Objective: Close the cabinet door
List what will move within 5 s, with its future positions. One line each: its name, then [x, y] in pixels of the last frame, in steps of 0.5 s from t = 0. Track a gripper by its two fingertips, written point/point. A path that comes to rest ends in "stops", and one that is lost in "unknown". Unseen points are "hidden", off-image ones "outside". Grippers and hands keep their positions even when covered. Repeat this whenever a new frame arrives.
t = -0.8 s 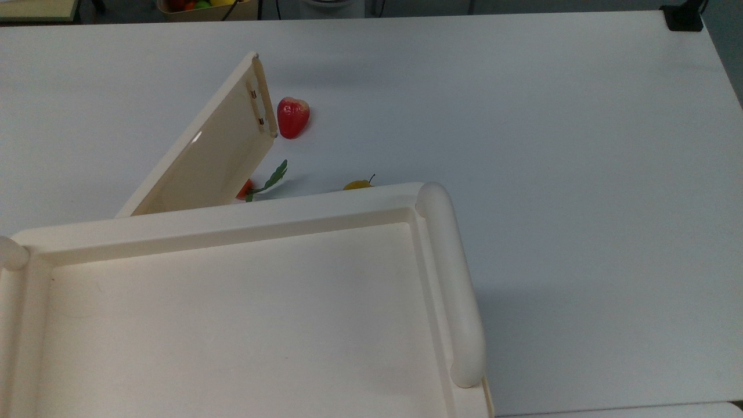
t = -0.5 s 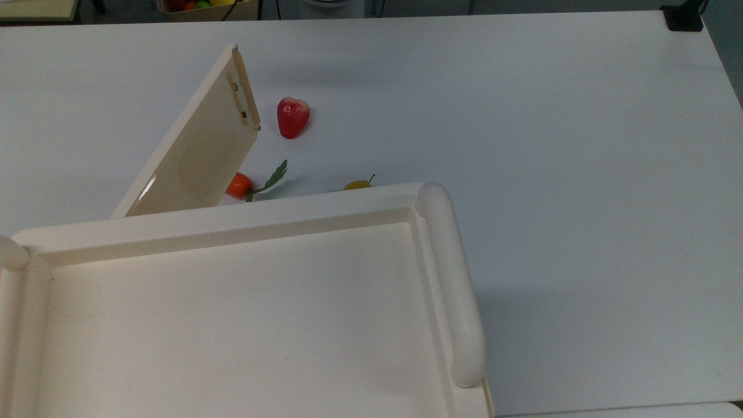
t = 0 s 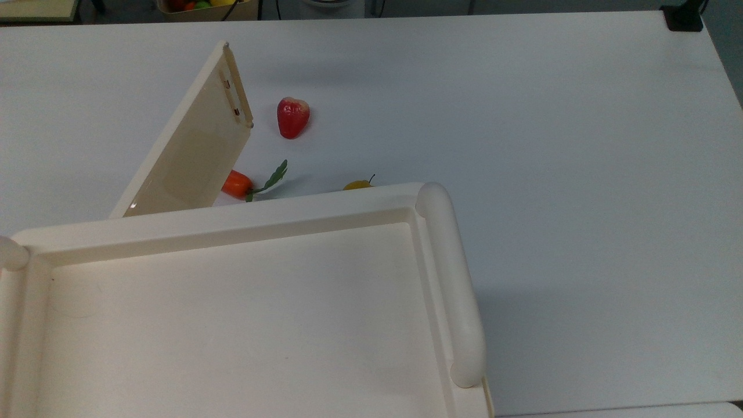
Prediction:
cream cabinet door: [189, 161] [186, 160] [183, 159] [180, 157] [178, 157] [190, 163] [230, 188] hidden hidden hidden hidden
black Robotiq gripper: outside outside outside [194, 43]/[200, 42] [186, 90]/[192, 89] [198, 111]/[204, 110] [263, 140]/[269, 139] [316, 189]/[322, 188] [335, 217]/[341, 217] [339, 219]/[345, 219] [344, 198]/[350, 198]

